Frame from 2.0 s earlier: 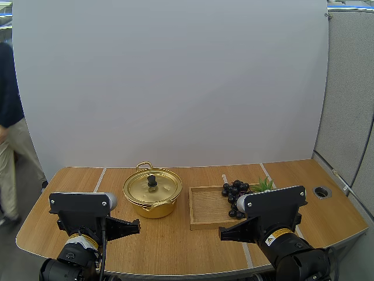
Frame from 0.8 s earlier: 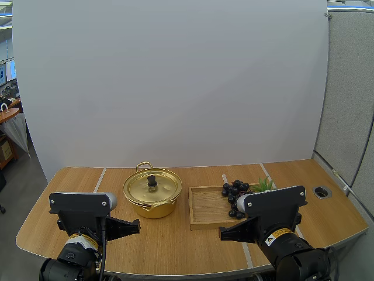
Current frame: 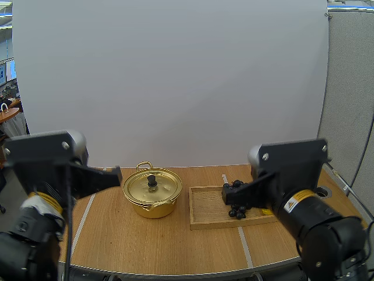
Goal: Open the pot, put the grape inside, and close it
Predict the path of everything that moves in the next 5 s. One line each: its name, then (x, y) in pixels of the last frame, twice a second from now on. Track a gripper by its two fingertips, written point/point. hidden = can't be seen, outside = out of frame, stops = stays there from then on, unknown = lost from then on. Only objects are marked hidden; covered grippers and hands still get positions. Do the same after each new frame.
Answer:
gold pot lid with black knob: (153, 186) (153, 186) (153, 186) (153, 186) (153, 186) (153, 186) (153, 186) (153, 186) (153, 186) (153, 186) (149, 167)
robot's left gripper: (87, 157)/(87, 157) (63, 147)/(63, 147) (89, 159)/(89, 159) (101, 158)/(101, 158) (90, 154)/(122, 160) (129, 148)/(152, 163) (138, 152)/(157, 164) (143, 164)/(159, 175) (149, 172)/(165, 183) (151, 177)/(164, 186) (153, 169)/(159, 173)
robot's right gripper: (254, 176)/(254, 176) (262, 150)/(262, 150) (251, 168)/(251, 168) (246, 178)/(247, 177) (229, 176)/(262, 174) (228, 176)/(261, 174) stops

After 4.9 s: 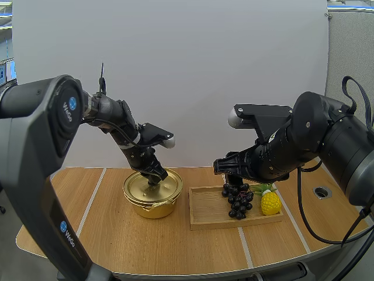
gold pot lid with black knob: (153, 185) (134, 95) (106, 24) hidden hidden hidden hidden hidden hidden hidden hidden
bunch of dark grapes: (237, 198) (237, 198) (237, 198) (237, 198) (237, 198) (237, 198) (237, 198) (237, 198) (238, 198) (241, 198) (240, 190)
robot's left gripper: (154, 178)/(159, 182) (140, 91)/(148, 96) outside outside stops
robot's right gripper: (227, 178)/(260, 176) (227, 178)/(260, 176) (227, 178)/(260, 176) (226, 168)/(259, 167) (223, 183)/(251, 183) (223, 177)/(250, 175) (228, 186)/(253, 184) (227, 192)/(251, 190) (227, 200)/(250, 198) (230, 200)/(246, 199) (231, 192)/(245, 191)

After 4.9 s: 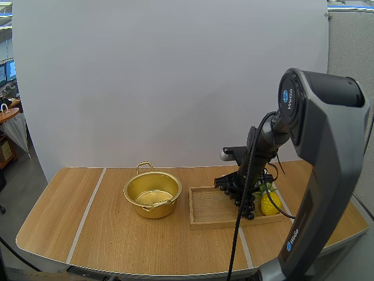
bunch of dark grapes: (241, 198) (233, 157) (198, 139) (165, 151) (157, 168) (155, 181) (153, 187) (151, 188) (149, 185) stops
robot's right gripper: (230, 199)/(245, 198) (227, 153)/(242, 152) (183, 126)/(199, 125) (145, 150)/(160, 148) (142, 169)/(155, 166) (142, 180)/(155, 177) (143, 196)/(155, 192) (139, 187)/(160, 180) (133, 156)/(157, 151) (133, 134)/(159, 129) (145, 130)/(146, 130)

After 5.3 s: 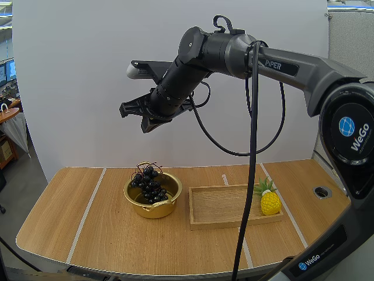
robot's right gripper: (145, 129)/(145, 129) (142, 146)/(142, 146) (142, 163)/(142, 163) (144, 173)/(144, 173) (151, 184)/(151, 184) (156, 194)/(156, 194) (157, 193)/(157, 193) (148, 155)/(148, 155) (145, 164)/(145, 164) (147, 177)/(147, 177) (153, 194)/(153, 194)

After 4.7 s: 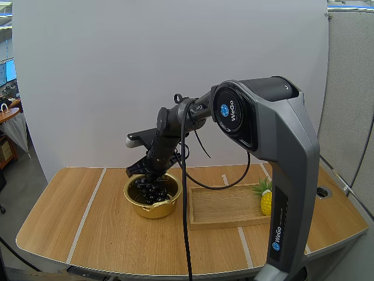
robot's right gripper: (148, 182)/(148, 182) (151, 194)/(151, 194) (149, 202)/(149, 202) (144, 172)/(144, 172) (142, 167)/(142, 167) (138, 171)/(138, 171) (145, 186)/(145, 186) (149, 190)/(149, 190) (147, 185)/(147, 185) (145, 171)/(145, 171) (162, 159)/(162, 159)

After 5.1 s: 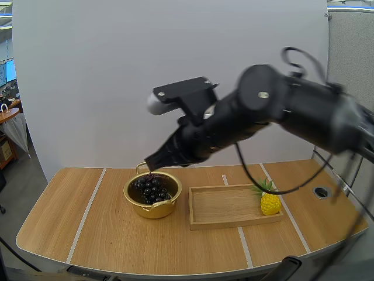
gold pot lid with black knob: hidden hidden hidden hidden (134, 117) (142, 151) (151, 171) (153, 179) (152, 184) stops
robot's left gripper: outside outside outside outside (130, 81)/(139, 87) (142, 141)/(148, 147) (151, 166)/(156, 170) (154, 170)/(159, 174) (153, 176)/(158, 181) (154, 179)/(159, 184) (150, 173)/(164, 185)
robot's right gripper: (167, 159)/(167, 159) (201, 175)/(201, 175) (224, 180)/(224, 180) (224, 180)/(224, 180) (226, 181)/(226, 181) stops

